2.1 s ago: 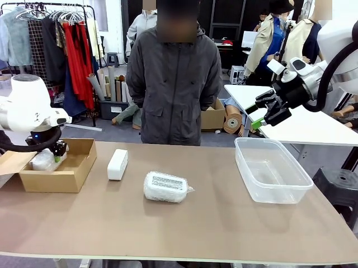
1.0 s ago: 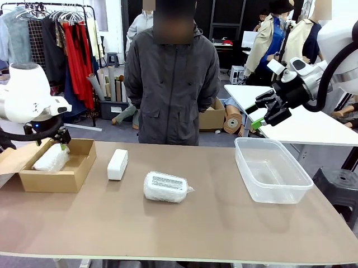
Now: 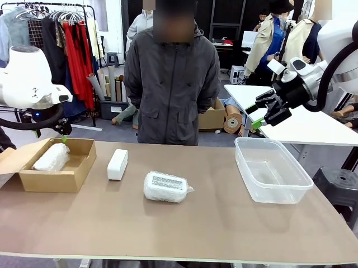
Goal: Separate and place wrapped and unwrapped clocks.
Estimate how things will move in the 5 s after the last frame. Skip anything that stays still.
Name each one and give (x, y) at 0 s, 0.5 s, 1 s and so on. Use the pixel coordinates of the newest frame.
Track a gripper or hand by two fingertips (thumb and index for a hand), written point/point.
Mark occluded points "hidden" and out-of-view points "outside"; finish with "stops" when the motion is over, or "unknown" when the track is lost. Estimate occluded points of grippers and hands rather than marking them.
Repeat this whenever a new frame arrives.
robot's left gripper: (63, 140)/(39, 136) (63, 140)/(39, 136) (73, 138)/(53, 132) (108, 117)/(97, 111) (94, 107)/(94, 103) (91, 96)/(98, 89) (85, 94)/(92, 84) stops

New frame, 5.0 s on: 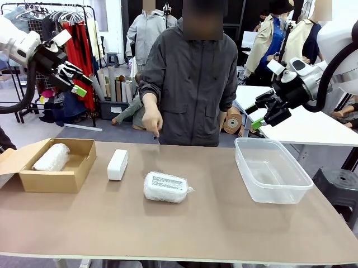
hand on the left: (160, 129)/(158, 137) (172, 146)/(166, 159) (174, 143)/(169, 155) (173, 143)/(168, 153) (170, 143)/(165, 152) (168, 143)/(163, 151) (168, 143)/(163, 152) (169, 143)/(164, 152) (170, 143)/(164, 151) stops
robot's left gripper: (86, 94)/(92, 84) (86, 94)/(92, 84) (86, 94)/(92, 84) (86, 94)/(92, 84) (86, 94)/(92, 84) (86, 94)/(92, 84) (94, 95)/(100, 85) (117, 108)/(122, 99) (134, 133)/(142, 121) (148, 143)/(157, 129) (148, 143)/(157, 129)

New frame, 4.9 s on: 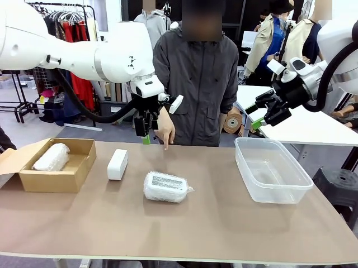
robot's left gripper: (148, 143)/(157, 129) (152, 148)/(162, 135) (161, 153)/(170, 139) (163, 159)/(172, 146) (164, 161)/(172, 148) (164, 163)/(172, 150) (169, 166)/(176, 152) (174, 173)/(180, 158) (174, 174)/(180, 158) (175, 181)/(179, 165) (174, 186)/(178, 170)

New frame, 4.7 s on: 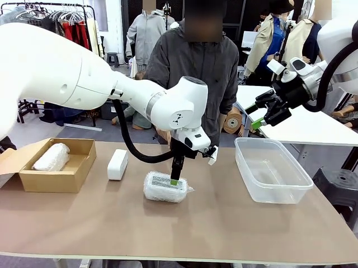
bubble-wrapped white clock: (166, 187) (166, 187) (166, 187) (166, 187) (166, 187) (167, 185) (168, 164) (169, 138) (171, 116) (171, 112) (171, 107)
robot's left gripper: (175, 183)/(179, 167) (172, 187)/(176, 171) (169, 190)/(172, 174) (166, 192)/(169, 176) (165, 195)/(167, 179) (165, 192)/(167, 179) (168, 173)/(170, 159) (168, 141)/(171, 128) (170, 117)/(173, 104) (170, 110)/(174, 97) (170, 111)/(174, 97)

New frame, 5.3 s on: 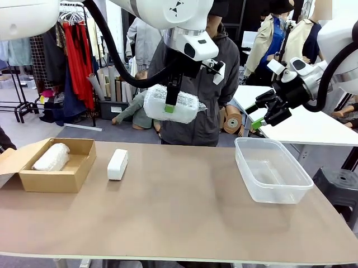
bubble-wrapped white clock: (172, 104) (172, 104) (172, 104) (172, 104) (144, 110) (117, 116) (82, 125) (72, 129) (72, 129) (62, 131) (54, 132)
robot's left gripper: (170, 111)/(174, 97) (170, 111)/(174, 97) (170, 111)/(174, 97) (170, 111)/(174, 97) (168, 113)/(170, 99) (136, 118)/(128, 106) (98, 126)/(80, 116) (87, 131)/(67, 120) (88, 132)/(68, 121) (74, 138)/(50, 133) (64, 131)/(42, 125)

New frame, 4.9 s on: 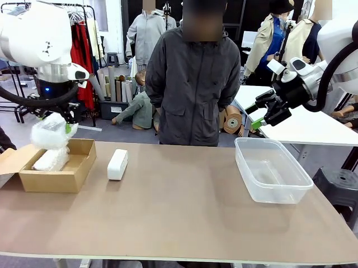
bubble-wrapped white clock: (54, 132) (53, 131) (52, 131) (54, 137) (62, 141) (68, 147) (70, 153) (69, 158) (68, 159) (69, 160) (71, 162)
robot's left gripper: (66, 132)/(44, 126) (66, 128)/(45, 122) (65, 130)/(44, 123) (66, 137)/(46, 131) (74, 140)/(55, 137) (80, 145)/(62, 143) (82, 152)/(64, 150) (82, 157)/(64, 155) (81, 159)/(63, 157) (83, 157)/(61, 154) (82, 155)/(59, 152)

